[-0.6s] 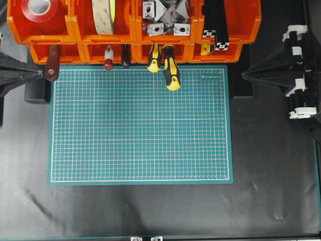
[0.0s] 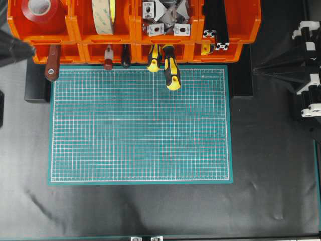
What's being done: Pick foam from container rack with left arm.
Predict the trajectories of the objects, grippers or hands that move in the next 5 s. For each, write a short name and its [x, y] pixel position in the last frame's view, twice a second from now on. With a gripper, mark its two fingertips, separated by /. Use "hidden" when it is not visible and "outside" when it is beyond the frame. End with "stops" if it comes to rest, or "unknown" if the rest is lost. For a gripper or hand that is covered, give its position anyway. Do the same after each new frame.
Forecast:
roll of foam tape: [103, 8] [103, 8] [103, 8] [103, 8] [103, 8] [105, 8] [109, 10] [119, 35] [120, 103] [124, 123] [126, 120]
robot's left gripper: [37, 46]/[36, 49] [59, 15]/[60, 15] [56, 9]/[58, 4] [66, 9]/outside [95, 5]/outside [100, 8]/outside outside [123, 30]/[127, 36] [116, 135]/[114, 151] [119, 147]/[115, 161] [120, 147]/[116, 160]
robot's right gripper: [259, 62]/[258, 56] [257, 64]/[256, 58] [257, 65]/[256, 59] [258, 66]/[257, 60] [259, 72]/[258, 66] [259, 76]/[258, 70] [260, 75]/[259, 69] [262, 74]/[261, 68] [262, 74]/[261, 67] stops

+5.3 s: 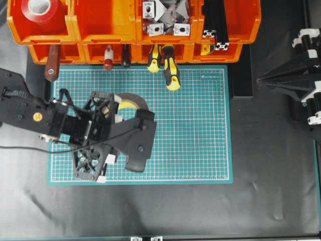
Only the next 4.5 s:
roll of foam tape: [126, 116] [144, 160] [147, 160] [149, 159] [152, 158] stops
robot's left gripper: [122, 139]/[119, 152] [122, 122]/[113, 159] [114, 118]/[105, 156] [80, 100]/[70, 143] [33, 78]/[20, 121] [21, 78]/[8, 120] [20, 85]/[5, 127] [22, 84]/[7, 126] [29, 89]/[16, 128] [26, 91]/[14, 128]

